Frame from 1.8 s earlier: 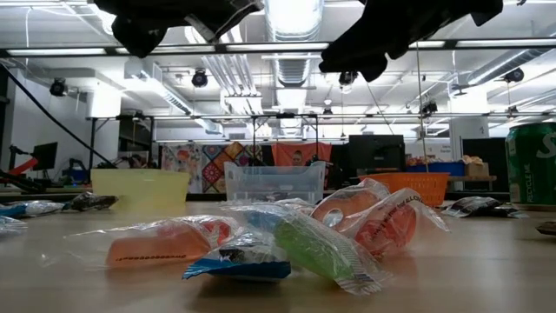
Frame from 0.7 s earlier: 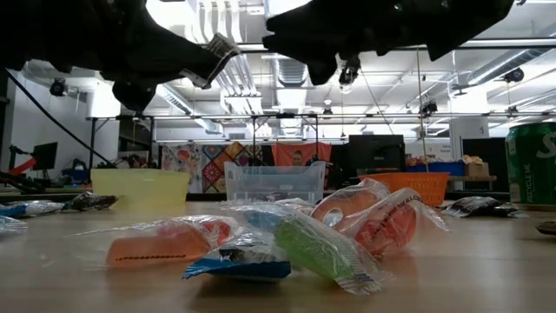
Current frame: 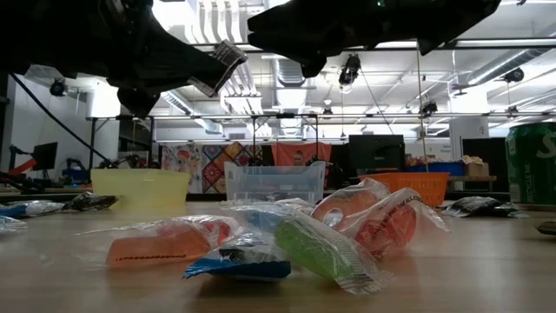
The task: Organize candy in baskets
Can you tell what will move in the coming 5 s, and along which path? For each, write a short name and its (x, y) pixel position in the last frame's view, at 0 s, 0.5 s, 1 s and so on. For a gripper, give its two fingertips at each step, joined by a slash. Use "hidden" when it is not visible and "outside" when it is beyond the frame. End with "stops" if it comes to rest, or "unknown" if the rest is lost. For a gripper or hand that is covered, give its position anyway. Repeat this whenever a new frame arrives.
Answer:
brown and silver wrapped chocolate: (217, 69) (217, 69) (217, 69) (217, 69) (219, 65) (225, 51) (228, 53) (258, 98) (294, 181) (290, 195) (290, 195)
robot's left gripper: (219, 71)/(219, 71) (219, 71)/(219, 71) (219, 71)/(219, 70) (219, 70)/(219, 70) (220, 67)/(220, 67) (232, 46)/(232, 46) (232, 50)/(233, 43) (221, 78)/(224, 65) (214, 88)/(217, 78) (167, 135)/(174, 126) (48, 167)/(60, 172)
robot's right gripper: (248, 29)/(248, 40) (245, 32)/(246, 43) (245, 34)/(246, 42) (243, 31)/(246, 44) (244, 33)/(246, 58) (225, 32)/(228, 52) (226, 38)/(226, 39) (262, 104)/(262, 104) (297, 149)/(301, 150) (291, 136)/(301, 140) (285, 103)/(293, 111)

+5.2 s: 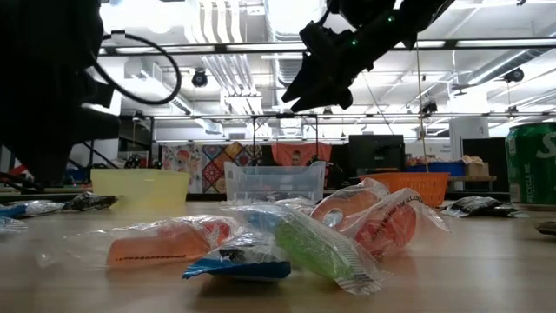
white and blue wrapped candy: (30, 209) (30, 209) (31, 209) (41, 204) (90, 172) (197, 101) (222, 91) (234, 95) (289, 129) (378, 152) hidden
robot's left gripper: (39, 177)/(50, 182) (24, 200)/(38, 205) (30, 203)/(41, 206) (40, 204)/(41, 204) (99, 164)/(99, 164) (200, 96)/(200, 96) (227, 77)/(227, 77) (228, 73)/(228, 73) (218, 70)/(218, 70) (200, 52)/(200, 52) (192, 53)/(192, 53)
robot's right gripper: (284, 101)/(292, 109) (284, 102)/(292, 110) (285, 103)/(292, 111) (288, 108)/(296, 115) (288, 102)/(293, 112) (244, 56)/(249, 73) (236, 70)/(243, 86) (239, 77)/(240, 78) (279, 111)/(280, 111) (393, 133)/(394, 133) (397, 165)/(400, 164)

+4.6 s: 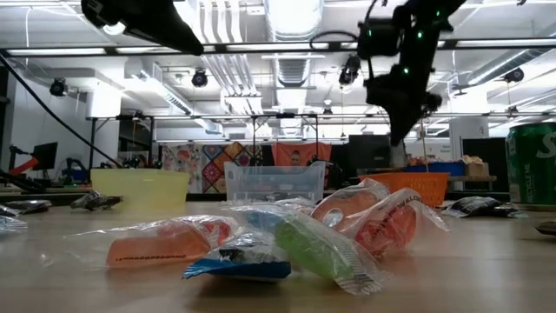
dark brown wrapped chocolate: (96, 202) (96, 202) (96, 202) (96, 202) (96, 202) (96, 202) (105, 196) (199, 85) hidden hidden hidden
robot's left gripper: (199, 52)/(199, 52) (185, 51)/(185, 51) (84, 112)/(84, 112) (94, 165)/(94, 165) (84, 179)/(97, 186) (82, 198)/(96, 204) (93, 202)/(94, 203) (194, 96)/(194, 96) (217, 17)/(217, 17) outside outside
robot's right gripper: (397, 145)/(398, 145) (393, 165)/(398, 164) (377, 140)/(385, 140) (360, 125)/(368, 126) (354, 128)/(362, 129) (354, 128)/(361, 129) (354, 129)/(360, 130) (330, 117)/(333, 120) outside outside outside

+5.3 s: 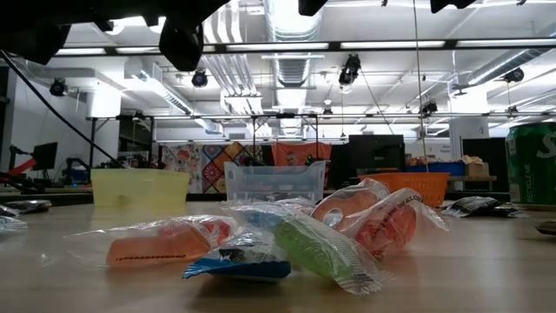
dark brown wrapped chocolate: hidden (265, 10) (294, 132) (294, 166) (295, 193) stops
robot's left gripper: outside (236, 22)/(233, 4) (195, 97)/(195, 85) (191, 110)/(193, 100) (179, 156)/(184, 149) (189, 160)/(195, 154) (220, 145)/(226, 143) (250, 179)/(264, 182) (251, 206)/(263, 208) (248, 207)/(248, 207) (240, 185)/(240, 185)
robot's right gripper: outside outside (288, 119)/(288, 119) (283, 151)/(287, 153) (283, 119)/(290, 125) (287, 81)/(291, 90) (312, 85)/(315, 95) (323, 80)/(323, 92) (324, 79)/(324, 91) (324, 81)/(325, 93) (325, 92)/(325, 103)

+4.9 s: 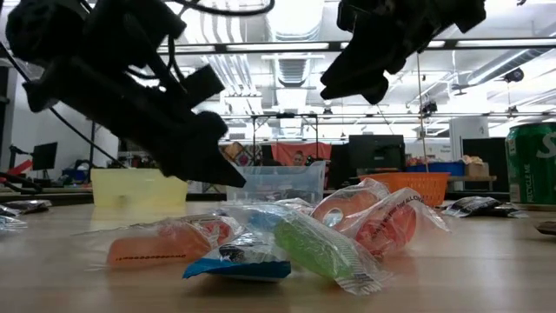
white and blue Hershey's bar: (246, 215) (246, 215) (246, 215) (242, 212) (265, 162) (287, 109) (294, 93) (300, 90) (315, 97) (342, 119) (377, 145)
robot's left gripper: (241, 183)/(241, 183) (242, 185)/(243, 186) (230, 212)/(239, 221) (224, 216)/(225, 217) (250, 154)/(250, 153) (276, 98)/(277, 96) (286, 81)/(286, 80) (286, 82)/(287, 81) (289, 79)/(290, 77) (282, 94)/(287, 87) (268, 104)/(273, 96)
robot's right gripper: (323, 86)/(322, 97) (326, 102)/(325, 112) (325, 112)/(323, 121) (325, 112)/(323, 121) (324, 94)/(316, 99) (323, 92)/(314, 96) (320, 87)/(311, 91) (316, 81)/(307, 84) (310, 75)/(309, 75) (320, 84)/(319, 85) (386, 138)/(386, 138)

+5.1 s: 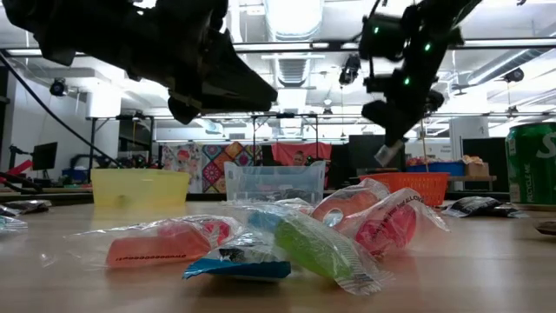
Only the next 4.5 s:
pink candy in clear wrapper: (294, 208) (294, 208) (294, 208) (294, 208) (296, 208) (279, 182) (247, 138) (169, 131) (141, 152) (133, 162)
robot's left gripper: (268, 107)/(273, 100) (266, 130)/(272, 125) (280, 162)/(289, 162) (288, 178)/(305, 179) (280, 210)/(300, 214) (287, 214)/(294, 215) (253, 145)/(255, 145) (155, 121)/(156, 122) (130, 154)/(131, 156) (133, 155)/(138, 160)
robot's right gripper: (390, 144)/(390, 144) (382, 156)/(389, 153) (378, 155)/(385, 152) (377, 155)/(384, 153) (374, 155)/(381, 152) (374, 155)/(381, 153) (374, 155)/(380, 153) (373, 156)/(380, 154) (377, 147)/(383, 145) (391, 130)/(395, 133)

